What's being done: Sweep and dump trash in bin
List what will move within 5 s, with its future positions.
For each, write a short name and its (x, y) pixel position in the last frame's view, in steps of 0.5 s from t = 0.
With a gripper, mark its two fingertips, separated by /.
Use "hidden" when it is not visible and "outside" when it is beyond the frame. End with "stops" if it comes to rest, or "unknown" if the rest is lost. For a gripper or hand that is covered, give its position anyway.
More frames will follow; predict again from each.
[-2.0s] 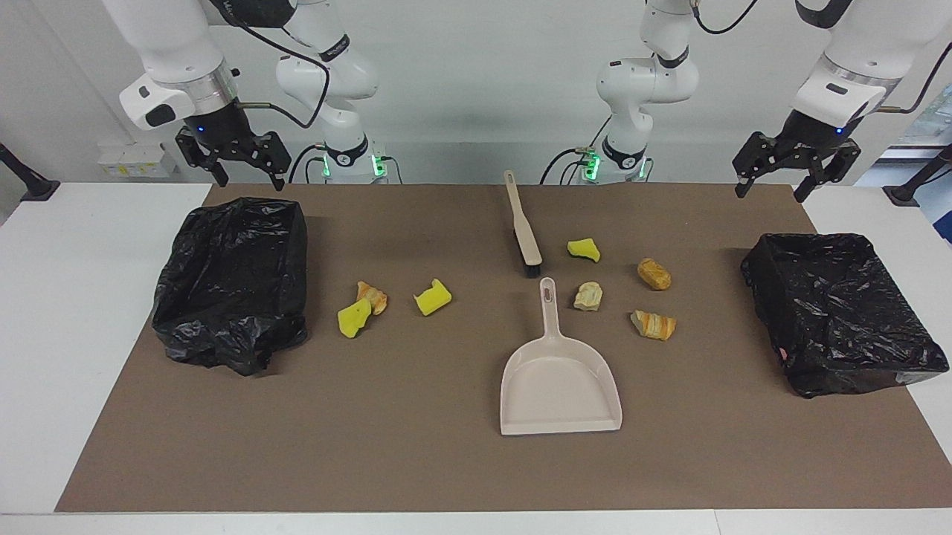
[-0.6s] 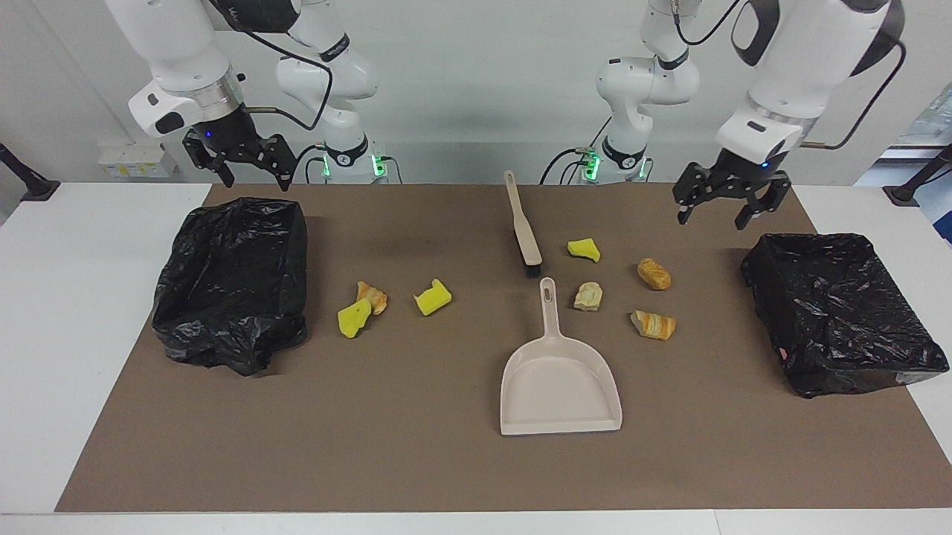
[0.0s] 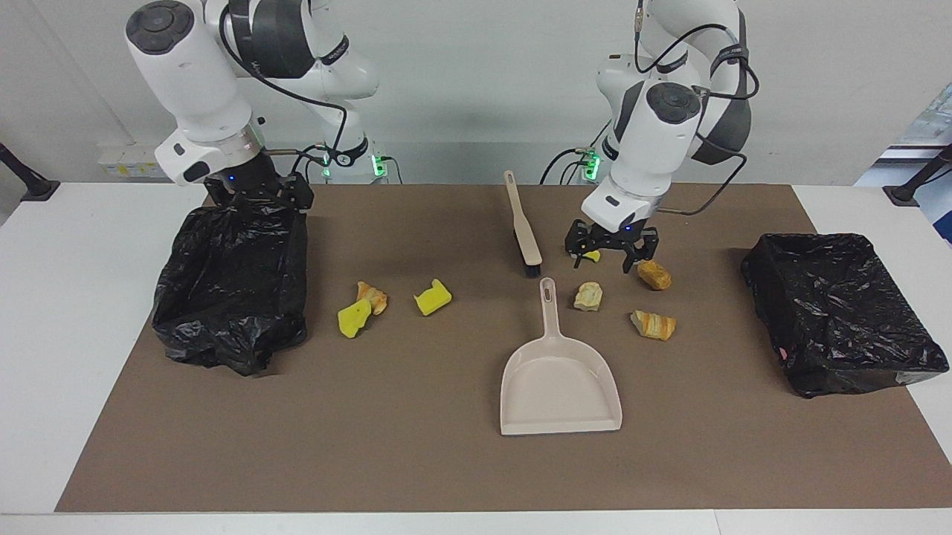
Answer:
beige hand brush: (524, 232) (524, 232) (524, 232) (524, 232) (519, 233) (535, 243) (575, 261) (612, 270) (649, 280) (697, 302) (702, 310)
pale bread chunk: (588, 296) (588, 296) (588, 296) (588, 296) (588, 296) (588, 296) (605, 297) (619, 298) stops
robot's left gripper: (580, 265)/(626, 269) (525, 224)/(565, 226) (494, 182)/(529, 184) (499, 189)/(518, 190) (502, 192)/(517, 191) (523, 202)/(533, 201) (557, 219)/(567, 217) (583, 214)/(594, 213) (639, 234)/(651, 234) (706, 260)/(718, 262) (698, 251)/(709, 254)
robot's right gripper: (249, 216)/(300, 218) (286, 239)/(336, 239) (325, 242)/(373, 241) (346, 243)/(392, 241) (361, 243)/(408, 240) (388, 252)/(435, 248) (422, 264)/(468, 260) (479, 265)/(523, 262) (513, 278)/(555, 276) (530, 296)/(563, 293) (537, 304)/(558, 302)

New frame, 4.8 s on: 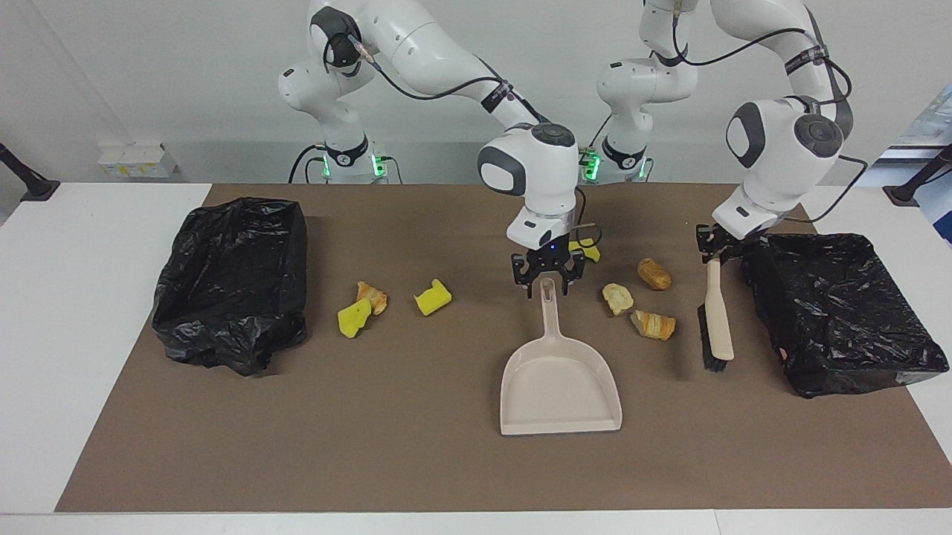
beige dustpan: (559, 376) (555, 379) (546, 371) (523, 338) (507, 299) (506, 285) (514, 300) (528, 310) (538, 313) stops
beige hand brush: (717, 317) (671, 298) (650, 281) (673, 260) (690, 243) (687, 243) (648, 285) (618, 299) (573, 291) (587, 265) (628, 249)
pale bread chunk: (617, 299) (606, 295) (599, 293) (599, 293) (599, 293) (599, 293) (592, 289) (588, 286) (557, 280) (553, 288) (552, 290)
brown bread roll: (653, 273) (648, 270) (646, 267) (646, 267) (646, 267) (646, 267) (623, 277) stops
striped croissant: (653, 324) (621, 318) (602, 315) (600, 313) (598, 312) (598, 312) (598, 312) (592, 313) (546, 315) (532, 314) (528, 314)
robot's left gripper: (708, 255)/(720, 257) (668, 243)/(679, 248) (661, 215)/(673, 217) (658, 199)/(669, 197) (649, 198)/(659, 193) (617, 232)/(626, 227) (613, 245)/(624, 243) (605, 250)/(616, 249) (559, 239)/(570, 241) (566, 213)/(577, 213) (604, 196)/(613, 192)
robot's right gripper: (534, 303)/(561, 301) (539, 305)/(553, 304) (517, 287)/(532, 285) (467, 269)/(479, 263) (444, 250)/(449, 238) (448, 263)/(449, 250) (452, 283)/(453, 271) (454, 297)/(455, 285) (471, 303)/(472, 291) stops

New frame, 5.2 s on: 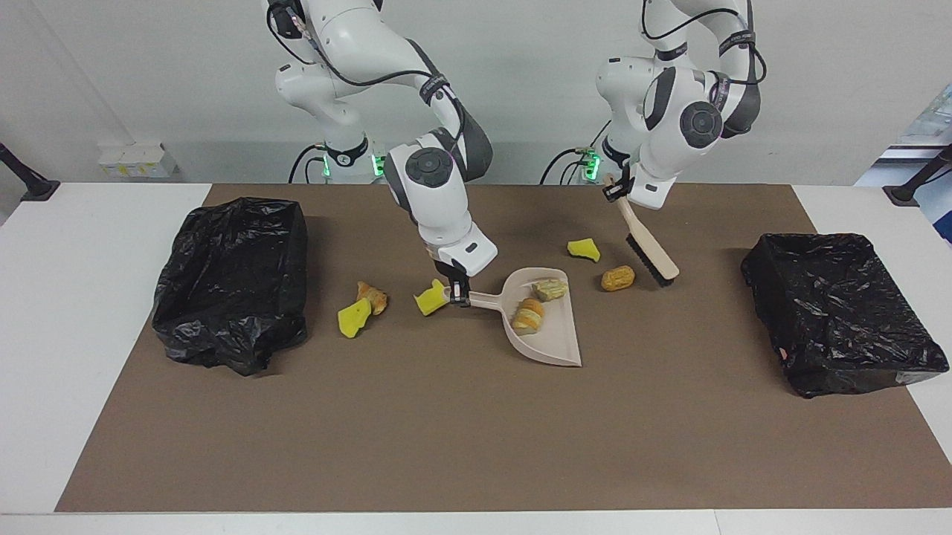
beige dustpan: (535, 314) (535, 314) (535, 314) (528, 308) (511, 289) (509, 267) (509, 267) (509, 267) (505, 281) (496, 290) (385, 302)
beige hand brush: (647, 245) (632, 256) (584, 271) (565, 255) (584, 233) (586, 228) (560, 254) (545, 266) (559, 258) (569, 248) (538, 216)
yellow sponge piece: (583, 250) (583, 250) (574, 250) (573, 251) (573, 251) (567, 256) (545, 279) (533, 290) (526, 305) (516, 317) (389, 337)
pale bread chunk: (549, 288) (547, 288) (538, 290) (517, 288) (498, 272) (496, 252) (498, 251) (498, 252) (496, 261) (489, 268) (387, 274)
brown bread roll: (617, 278) (617, 278) (566, 301) (545, 305) (527, 285) (523, 263) (522, 264) (521, 266) (518, 278) (511, 287) (400, 301)
striped croissant: (527, 315) (527, 315) (528, 315) (512, 314) (497, 296) (497, 275) (497, 276) (497, 276) (490, 287) (481, 296) (364, 307)
robot's left gripper: (612, 200)/(620, 195) (581, 223)/(589, 219) (547, 225)/(558, 224) (543, 198)/(553, 195) (553, 181)/(562, 176) (554, 187)/(563, 183) (535, 213)/(545, 210) (523, 216)/(533, 215) (538, 206)/(549, 205) (551, 184)/(562, 184) (522, 169)/(532, 168)
robot's right gripper: (466, 306)/(466, 294) (466, 305)/(466, 293) (466, 305)/(466, 293) (456, 306)/(455, 294) (441, 284)/(439, 273) (447, 272)/(444, 261) (446, 272)/(443, 262) (445, 272)/(443, 262) (435, 276)/(435, 265) (393, 284)/(396, 271) (303, 278)/(311, 265)

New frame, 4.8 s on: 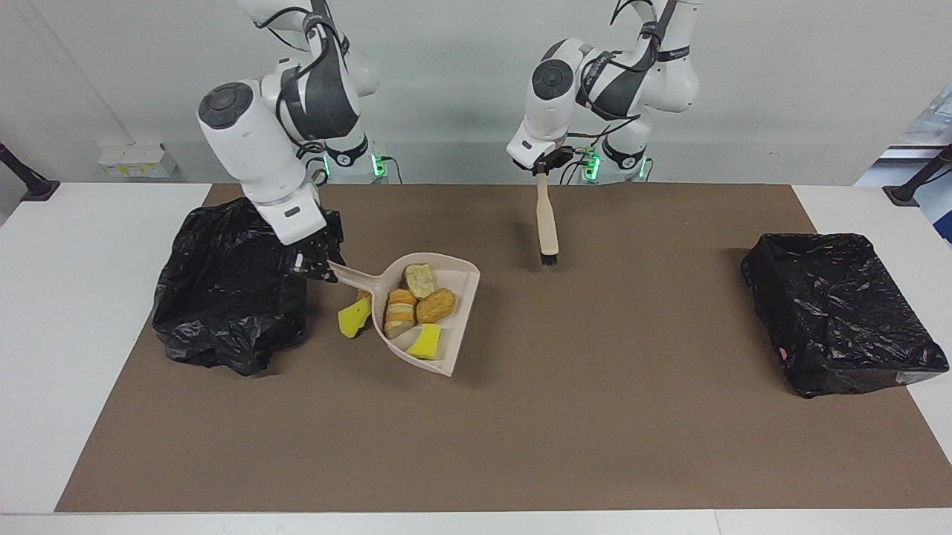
beige dustpan: (421, 308) (312, 291) (229, 258) (212, 237) (199, 221) (206, 223) (253, 246) (297, 274) (374, 315) (464, 334) (535, 351)
beige hand brush: (546, 220) (522, 208) (522, 214) stops
yellow sponge piece: (425, 342) (313, 327) (238, 293) (238, 284) (240, 276) (240, 276) hidden (229, 276) stops
pale bread chunk: (419, 279) (319, 263) (241, 235) (261, 236) (277, 236) (278, 235) hidden hidden (278, 235) stops
brown bread roll: (434, 306) (330, 291) (250, 262) (258, 268) (265, 273) (265, 273) hidden hidden (265, 273) stops
striped croissant: (399, 312) (293, 296) (213, 265) (234, 259) (251, 254) (257, 254) hidden (256, 256) stops
robot's left gripper: (533, 173)/(543, 172) (509, 167)/(519, 166) (507, 174)/(516, 173) (501, 179)/(528, 180) (527, 206)/(566, 210) (580, 199)/(626, 205) (617, 197)/(667, 202) (655, 193)/(707, 198) (703, 177)/(757, 181) (720, 178)/(774, 183) (722, 178)/(776, 183)
robot's right gripper: (335, 281)/(342, 268) (224, 258)/(234, 246) (133, 227)/(142, 215) (87, 196)/(96, 183) (107, 186)/(113, 172) (102, 171)/(109, 157) (173, 181)/(186, 171) (277, 209)/(294, 203) (393, 249)/(408, 246) (504, 264)/(518, 263) (529, 285)/(548, 284)

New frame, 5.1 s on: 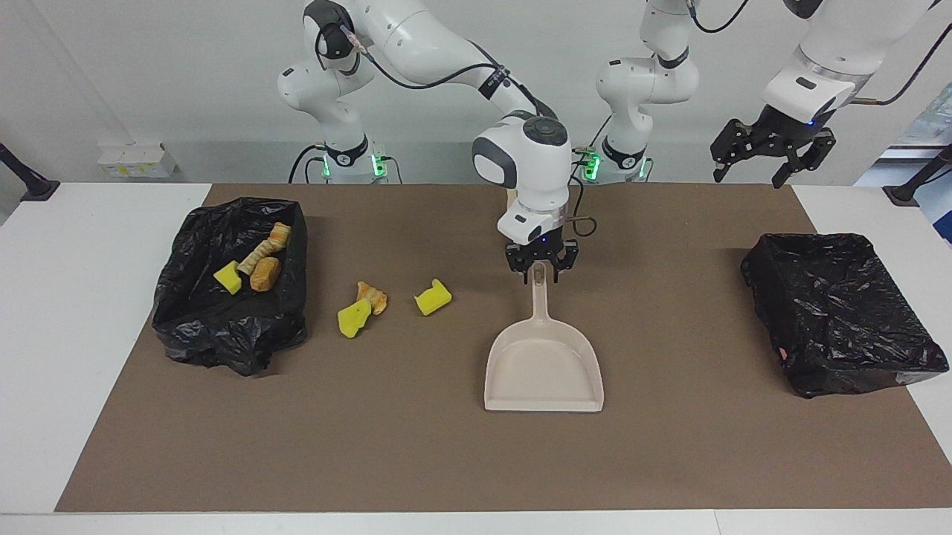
beige hand brush: (516, 214) (516, 214) (516, 214) (516, 214) (516, 214) (516, 214) (515, 215) (475, 225) (425, 245) (359, 280) (355, 291)
yellow sponge piece: (354, 317) (354, 317) (354, 317) (354, 317) (354, 317) (354, 317) (354, 317) (354, 317) (355, 317) (356, 317) (379, 313)
robot's left gripper: (721, 178)/(775, 182) (714, 171)/(767, 176) (713, 170)/(766, 175) (712, 169)/(765, 175) (705, 168)/(758, 175) (702, 168)/(756, 175) (647, 208)/(699, 215) (544, 262)/(589, 268) (518, 295)/(558, 301) (525, 302)/(550, 306) (550, 304)/(564, 307)
robot's right gripper: (527, 280)/(555, 279) (505, 223)/(545, 223) (492, 189)/(527, 190) (497, 188)/(526, 188) (502, 185)/(524, 185) (503, 185)/(520, 185) (509, 184)/(518, 184) (464, 188)/(475, 189) (365, 233)/(377, 235) (324, 250)/(335, 250) (378, 252)/(388, 251)

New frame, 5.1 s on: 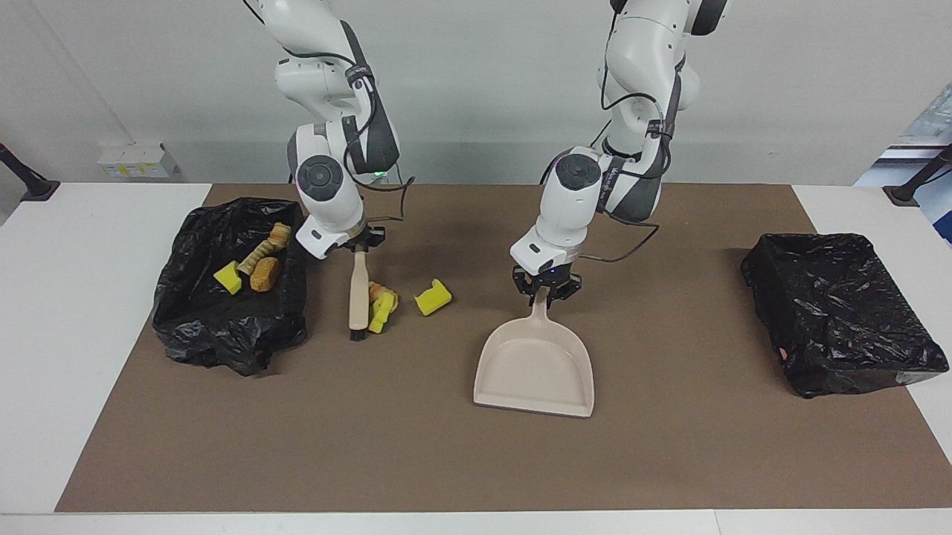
beige dustpan: (535, 361) (550, 338) (572, 321) (560, 301) (557, 292) (560, 285) (569, 288) (599, 286) (700, 276) (799, 260) (843, 251)
beige hand brush: (359, 291) (425, 279) (428, 276) (444, 273) (468, 270) (505, 264) (498, 253) (491, 242) (526, 225) stops
yellow sponge piece: (382, 312) (447, 299) (452, 296) (467, 293) (489, 290) (529, 288) (554, 298) (583, 296) (687, 286) (793, 270) (836, 260)
golden bread piece: (381, 296) (443, 284) (448, 281) (463, 279) (488, 276) (534, 274) (551, 275) (579, 273) (677, 262) (772, 246) (817, 239)
yellow and green sponge piece: (433, 297) (474, 290) (479, 288) (492, 287) (514, 280) (553, 267) (574, 269) (604, 266) (706, 254) (804, 236) (849, 227)
robot's left gripper: (554, 303)/(568, 306) (590, 293)/(600, 302) (627, 295)/(633, 307) (606, 275)/(609, 286) (608, 269)/(611, 280) (616, 275)/(619, 286) (629, 278)/(631, 290) (673, 282)/(676, 294) (765, 265)/(771, 277) (887, 234)/(898, 245) (951, 240)/outside
robot's right gripper: (383, 252)/(393, 251) (415, 243)/(425, 241) (417, 237)/(427, 235) (444, 234)/(454, 233) (491, 229)/(500, 228) (510, 223)/(520, 221) (477, 208)/(487, 207) (511, 190)/(521, 189) (520, 189)/(530, 189) (504, 192)/(541, 192) (431, 217)/(475, 212)

